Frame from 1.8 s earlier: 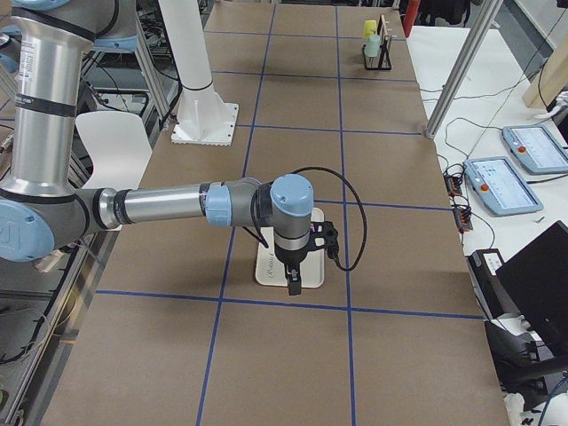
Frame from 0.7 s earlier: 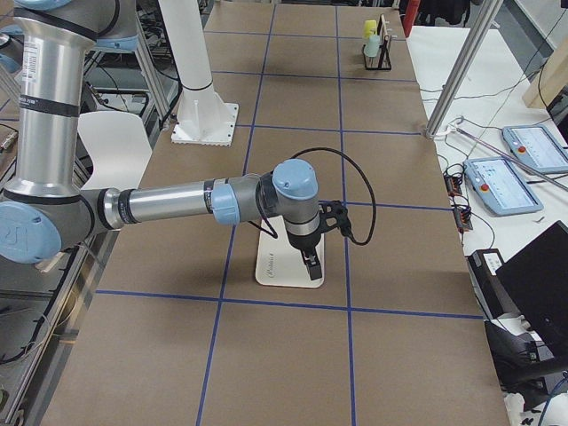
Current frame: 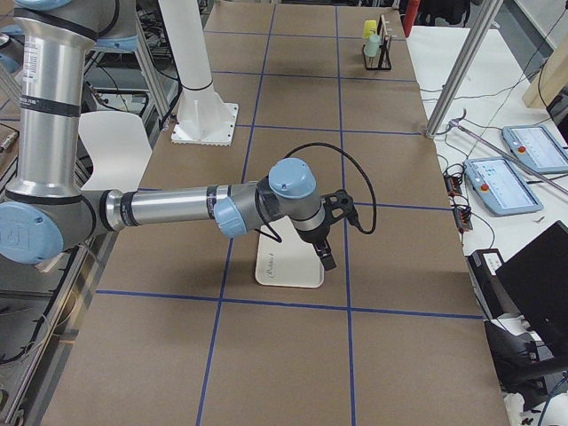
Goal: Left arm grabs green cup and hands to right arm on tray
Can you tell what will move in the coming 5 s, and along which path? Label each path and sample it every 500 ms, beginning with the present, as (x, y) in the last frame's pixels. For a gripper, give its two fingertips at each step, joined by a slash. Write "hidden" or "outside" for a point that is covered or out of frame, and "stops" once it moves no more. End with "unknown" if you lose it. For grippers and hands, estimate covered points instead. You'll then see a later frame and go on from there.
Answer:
pale green cup: (373, 46) (373, 46) (373, 46) (373, 46) (373, 46) (373, 46) (373, 46) (373, 43) (373, 37) (372, 24) (367, 15)
left gripper: (330, 269)/(329, 264) (335, 262)/(334, 258) (339, 257)/(337, 253) (339, 257)/(337, 253) (339, 257)/(337, 253) (339, 257)/(337, 253) (339, 257)/(337, 253) (339, 257)/(337, 253) (339, 257)/(337, 253) (339, 257)/(337, 253) (340, 252)/(338, 248)
right gripper: outside outside (371, 27)/(372, 23) (370, 42)/(371, 38) (371, 43)/(372, 39) (371, 45)/(372, 41) (372, 46)/(373, 42) (373, 42)/(374, 39) (374, 35)/(374, 32) (373, 22)/(373, 18) (368, 12)/(368, 9)

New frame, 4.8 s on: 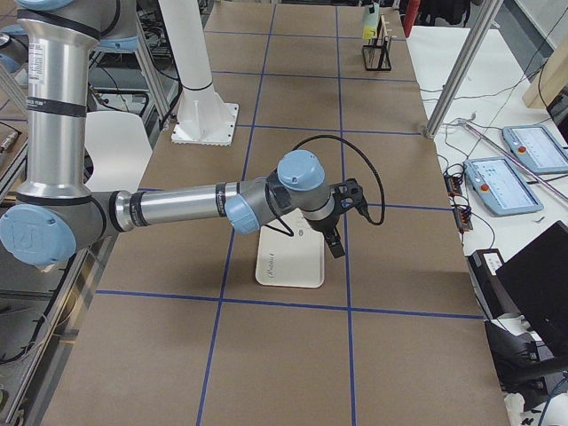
pale green cup: (371, 16) (360, 14) (348, 12) (341, 16) (334, 22) (331, 20) (329, 15) (325, 15) (322, 15) (318, 15) (317, 15)
left gripper: (339, 257)/(337, 253) (341, 242)/(340, 238) (343, 227)/(342, 222) (346, 189)/(344, 186) (350, 144)/(346, 142) (343, 88)/(338, 87) (333, 32)/(326, 31) (327, 28)/(321, 27) (322, 24)/(316, 22) (316, 20)/(310, 18) (314, 18)/(309, 16)
right gripper: (372, 13)/(372, 10) (362, 10)/(362, 7) (352, 7)/(352, 4) (346, 10)/(345, 7) (341, 15)/(340, 13) (339, 11)/(337, 9) (337, 4)/(334, 3) (333, 4)/(330, 3) (329, 4)/(326, 3) (324, 4)/(322, 3) (323, 4)/(321, 3)

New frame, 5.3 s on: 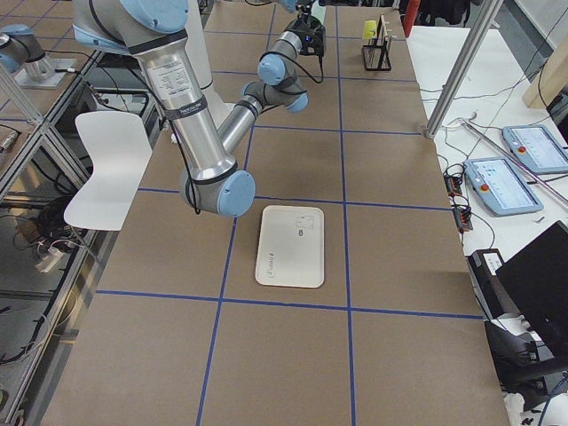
pale green cup: (317, 15) (316, 15) (316, 14) (315, 13) (318, 17) (327, 32) (336, 49) (347, 97) (358, 144) (347, 169) (329, 188)
left gripper: (313, 17)/(308, 15) (312, 16)/(308, 15) (311, 15)/(309, 14) (311, 14)/(309, 13) (314, 16)/(312, 15) (324, 29)/(321, 28) (333, 43)/(331, 42) (345, 92)/(342, 90) (357, 141)/(354, 139) (346, 165)/(344, 163) (328, 182)/(327, 180)
right gripper: (323, 4)/(320, 4) (323, 4)/(320, 4) (323, 4)/(319, 4) (324, 4)/(319, 4) (324, 7)/(320, 6) (324, 17)/(320, 15) (324, 26)/(321, 24) (334, 30)/(332, 28) (345, 34)/(343, 32) outside outside

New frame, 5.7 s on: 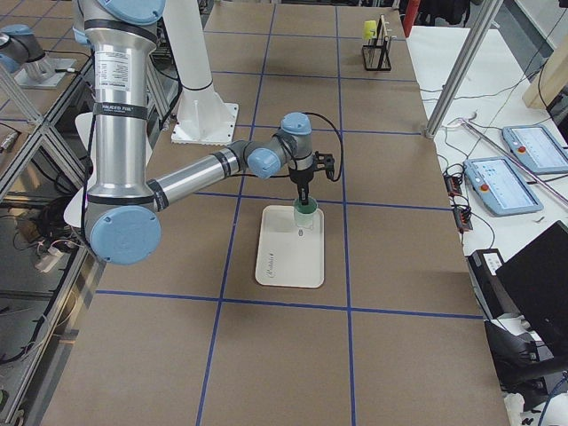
left gripper: (304, 206)/(304, 202) (310, 207)/(310, 204) (316, 209)/(315, 205) (312, 240)/(311, 236) (307, 271)/(307, 267) (303, 297)/(303, 292) (302, 299)/(302, 295) (301, 302)/(301, 297) stops

